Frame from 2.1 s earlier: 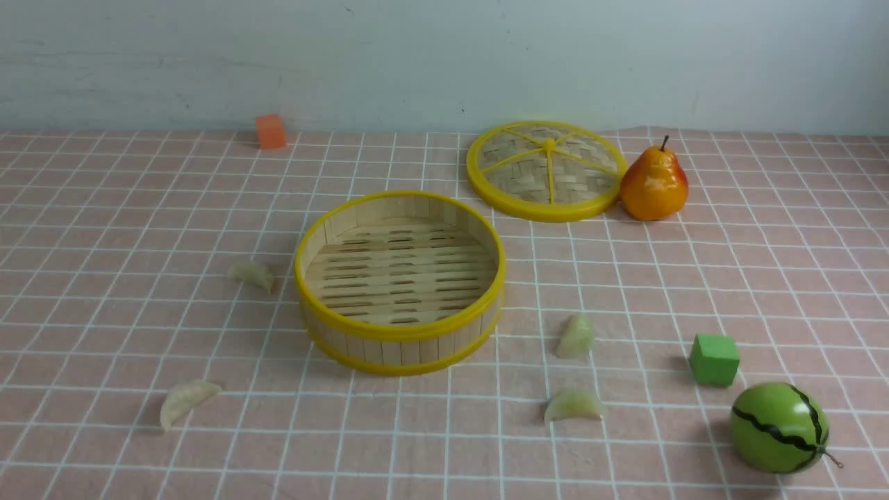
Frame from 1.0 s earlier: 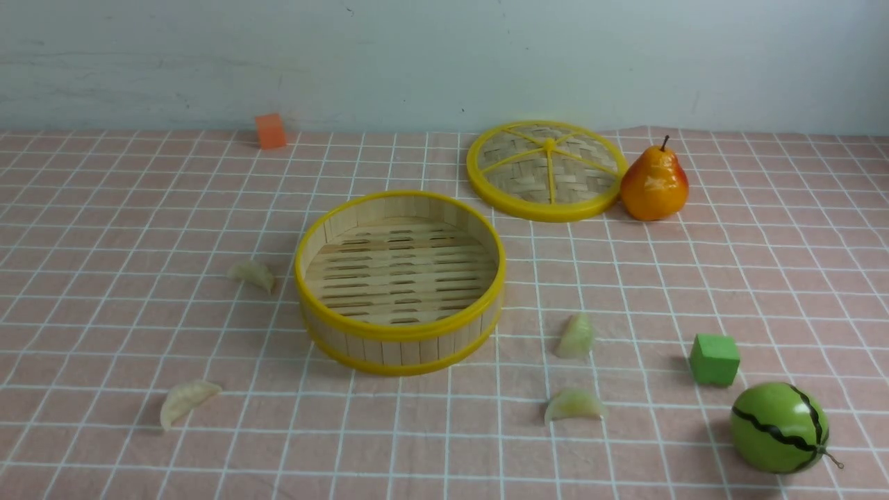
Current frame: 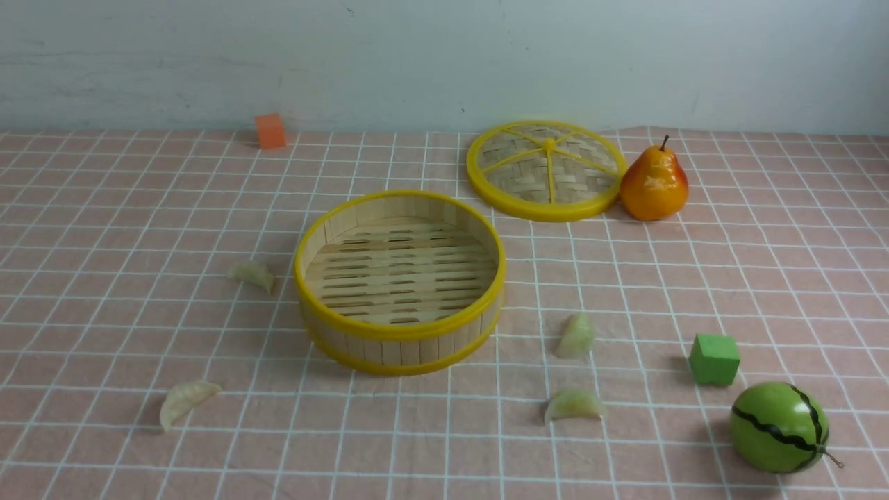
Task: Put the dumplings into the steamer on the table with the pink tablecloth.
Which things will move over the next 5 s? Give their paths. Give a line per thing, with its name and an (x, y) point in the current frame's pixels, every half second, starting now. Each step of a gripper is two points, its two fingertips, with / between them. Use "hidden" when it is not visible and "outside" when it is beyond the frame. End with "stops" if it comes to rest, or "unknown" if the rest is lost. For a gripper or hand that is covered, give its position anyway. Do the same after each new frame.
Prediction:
white dumpling: (254, 276) (254, 276) (252, 266) (249, 250) (270, 240) (367, 254) (368, 256) (368, 256) (368, 256) hidden hidden
white dumpling: (187, 403) (187, 403) (187, 403) (187, 403) (187, 403) (187, 403) (187, 403) (235, 365) (325, 293) (370, 311) (374, 311)
robot's left gripper: outside (110, 296)/(110, 296) (235, 228)/(242, 226) (243, 271)/(283, 256) (265, 188)/(284, 183) (360, 248)/(394, 248) (172, 297)/(231, 306) (178, 387)/(214, 394) (286, 295)/(309, 297) (358, 304)/(383, 310) (313, 219)/(351, 224)
robot's right gripper: outside (843, 392)/(845, 392) (764, 411)/(766, 410) (760, 407)/(762, 406) (755, 406)/(759, 404) (754, 406)/(759, 404) (754, 414)/(760, 411) (748, 417)/(755, 414) (746, 414)/(754, 411) (743, 413)/(752, 410) (709, 402)/(743, 394)

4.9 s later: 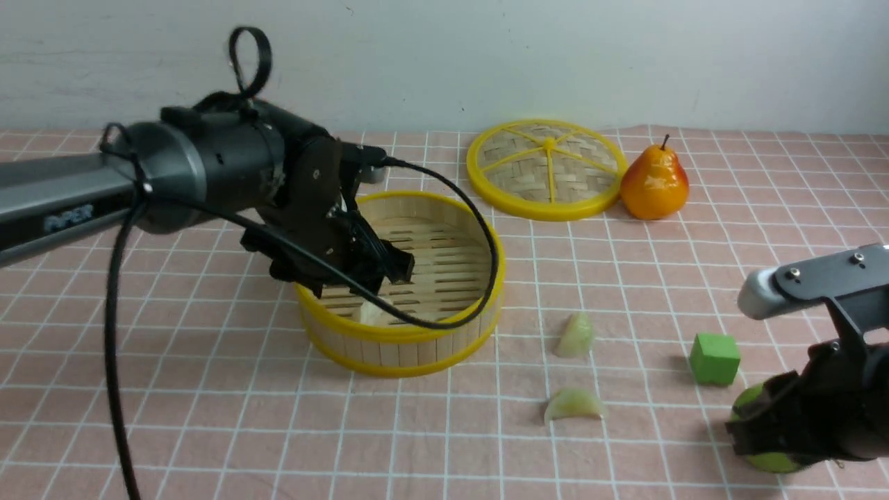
pale green dumpling: (575, 336) (575, 336) hidden (556, 318) (559, 316) (565, 286) (458, 220) (444, 246) (439, 257) stops
pale green dumpling: (574, 406) (574, 406) (574, 406) (574, 406) (574, 406) (574, 406) (574, 406) (574, 406) (573, 410) (525, 352) (436, 238)
robot's left gripper: (330, 280)/(378, 290) (199, 225)/(199, 225) (25, 431)/(25, 431) (52, 499)/(52, 499) (58, 474)/(58, 474) (51, 478)/(51, 478) (51, 469)/(51, 469) (44, 492)/(46, 492) (54, 483)/(56, 483) (52, 486)/(55, 486) (58, 477)/(60, 476)
robot's right gripper: (742, 420)/(763, 414) (579, 327)/(627, 324) (557, 341)/(584, 339) (606, 332)/(607, 332) (548, 312)/(582, 301) (557, 285)/(577, 275) (432, 244)/(451, 233) (463, 245)/(511, 215) (552, 426)/(578, 391) (545, 373)/(555, 357) (431, 261)/(445, 248)

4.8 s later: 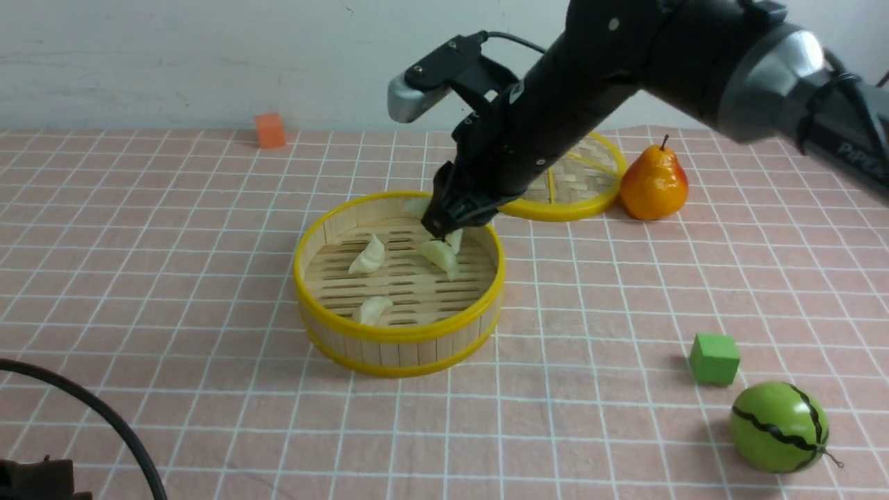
pale green dumpling: (435, 221) (439, 273) (440, 294) stops
robot's left gripper: (58, 477)/(60, 477) (52, 474)/(55, 474) (51, 474)/(56, 474) (50, 474)/(56, 474) (48, 475)/(57, 474) (46, 477)/(57, 476) (45, 477)/(59, 476) outside outside outside outside
robot's right gripper: (434, 229)/(449, 215) (436, 293)/(474, 262) outside (789, 405)/(789, 404) outside outside outside stops

